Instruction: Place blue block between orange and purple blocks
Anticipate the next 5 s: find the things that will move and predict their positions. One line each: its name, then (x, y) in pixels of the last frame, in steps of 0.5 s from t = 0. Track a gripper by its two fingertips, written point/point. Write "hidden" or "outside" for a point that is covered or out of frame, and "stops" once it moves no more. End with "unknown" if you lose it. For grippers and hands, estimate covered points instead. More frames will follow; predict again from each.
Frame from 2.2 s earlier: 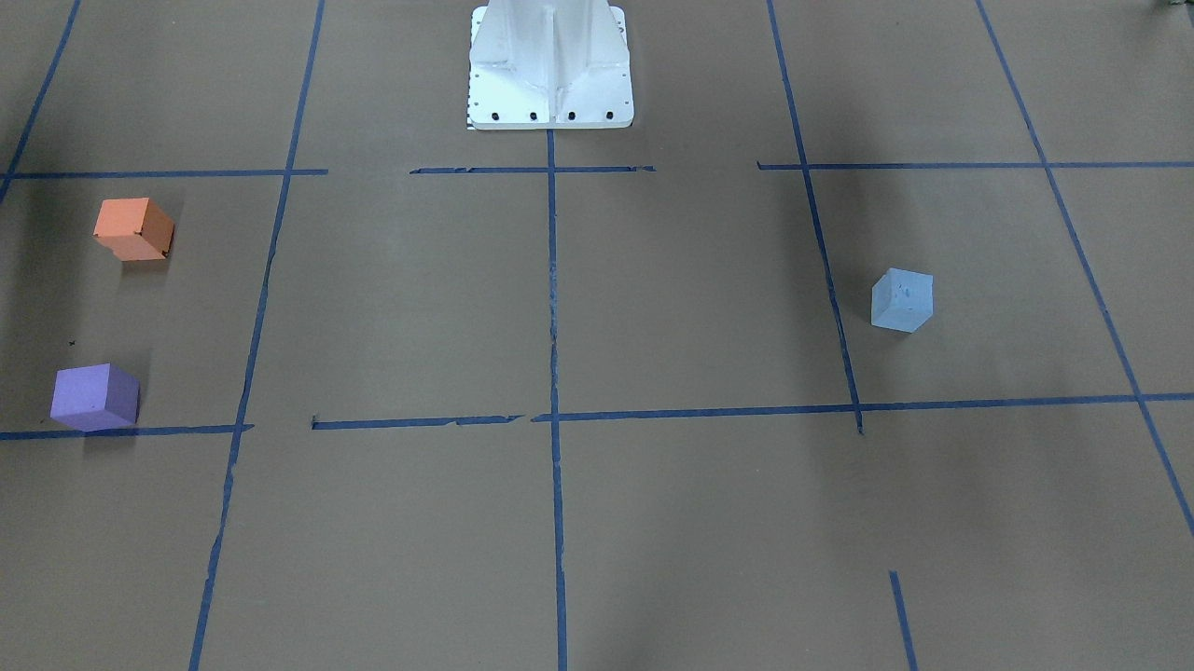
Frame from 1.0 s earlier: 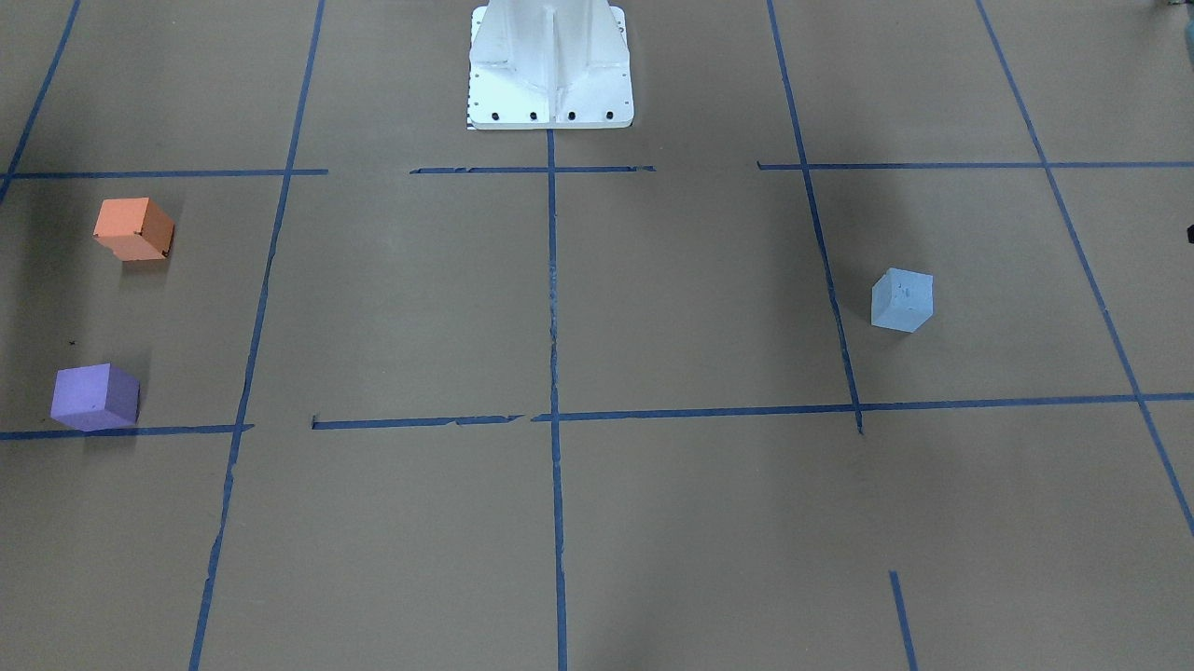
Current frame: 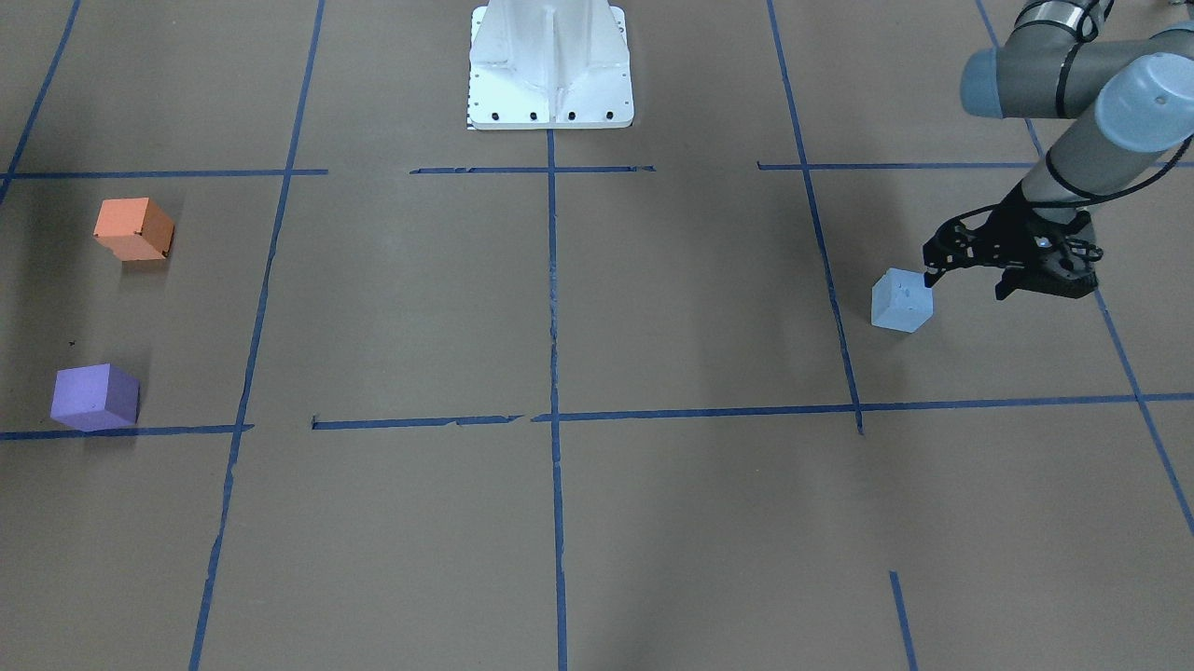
light blue block: (901, 300) (901, 300) (900, 300) (886, 303) (871, 306) (788, 302) (661, 294) (580, 288) (564, 287) (549, 285) (549, 285)
robot's left gripper: (996, 296)/(931, 286) (940, 297)/(877, 289) (933, 299)/(871, 291) (913, 308)/(854, 301) (885, 314)/(849, 310) (782, 317)/(748, 318) (615, 298)/(579, 301) (566, 292)/(529, 295) (602, 294)/(534, 298) (806, 299)/(730, 297) (1130, 311)/(1041, 302)
robot's right gripper: outside outside outside outside outside outside outside outside outside outside (29, 272)/outside

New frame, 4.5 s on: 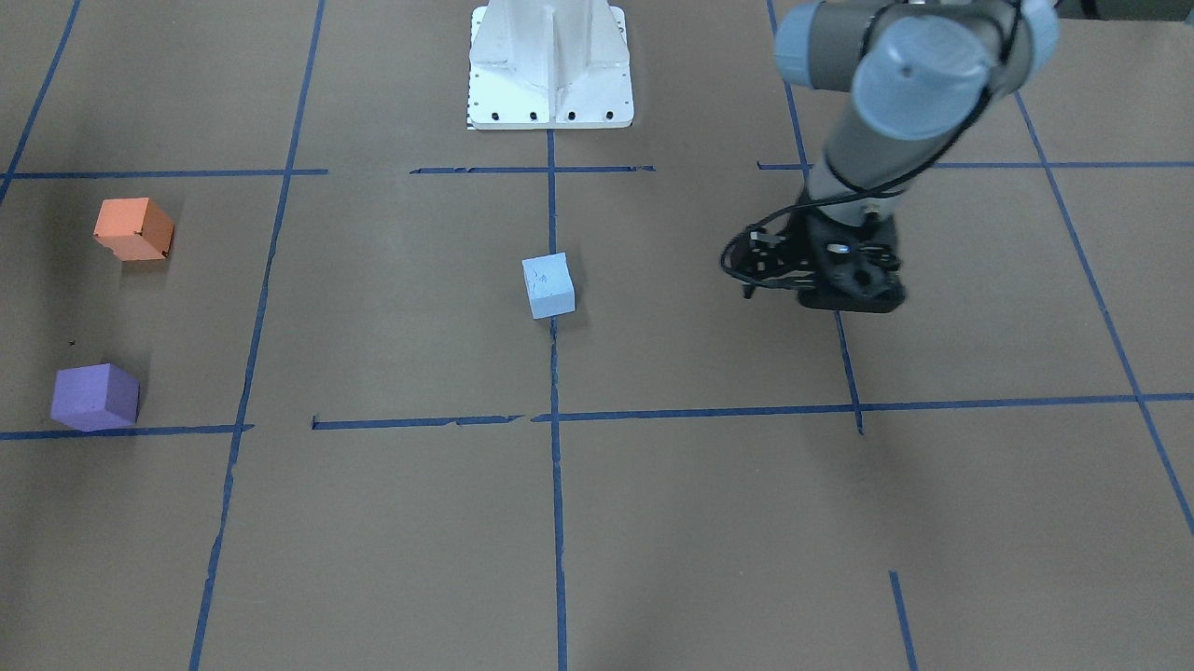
light blue block: (549, 285) (549, 285) (549, 285) (549, 285) (549, 285) (549, 285) (532, 291) (462, 315) (386, 337) (189, 323) (118, 303)
robot's left gripper: (824, 301)/(748, 298) (1146, 309)/(1057, 300) outside/(1184, 226) outside/(1191, 204) stops
robot's right gripper: outside (41, 272)/outside (269, 259)/(186, 278) (472, 255)/(399, 268) (566, 278)/(497, 289) (584, 293)/(520, 306) (579, 295)/(519, 306) (556, 307)/(519, 313) (414, 348)/(374, 350) (211, 333)/(169, 337) (125, 304)/(85, 307)

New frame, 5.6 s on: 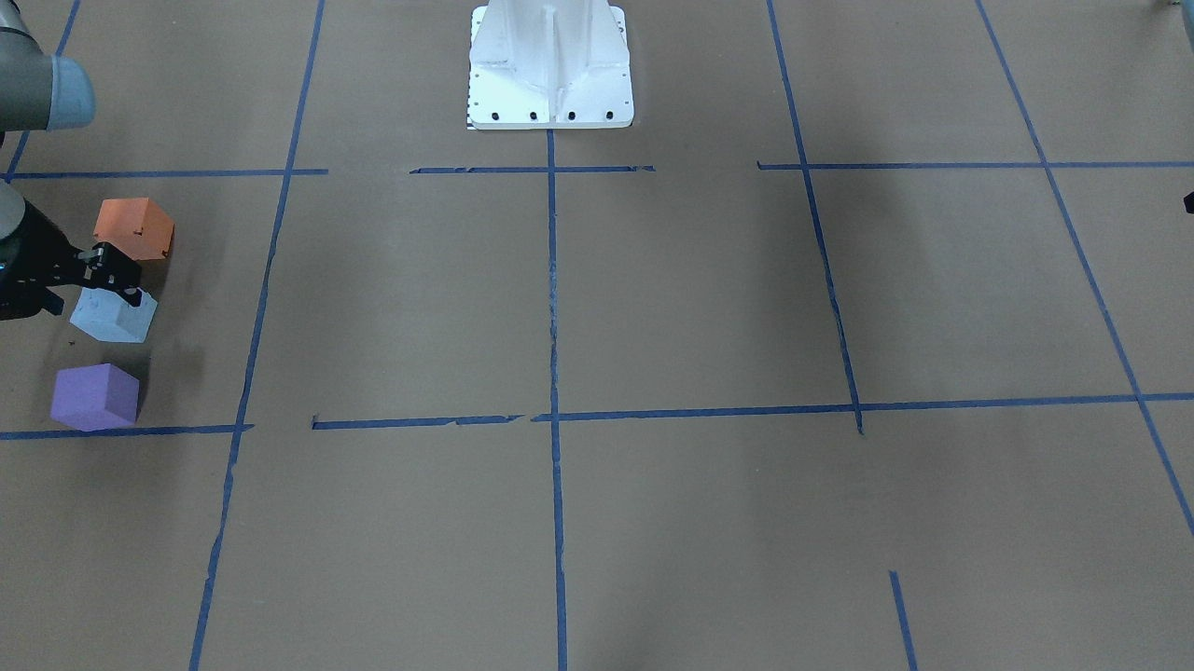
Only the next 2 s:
robot's right gripper: (137, 303)/(67, 310) (51, 305)/outside outside outside outside

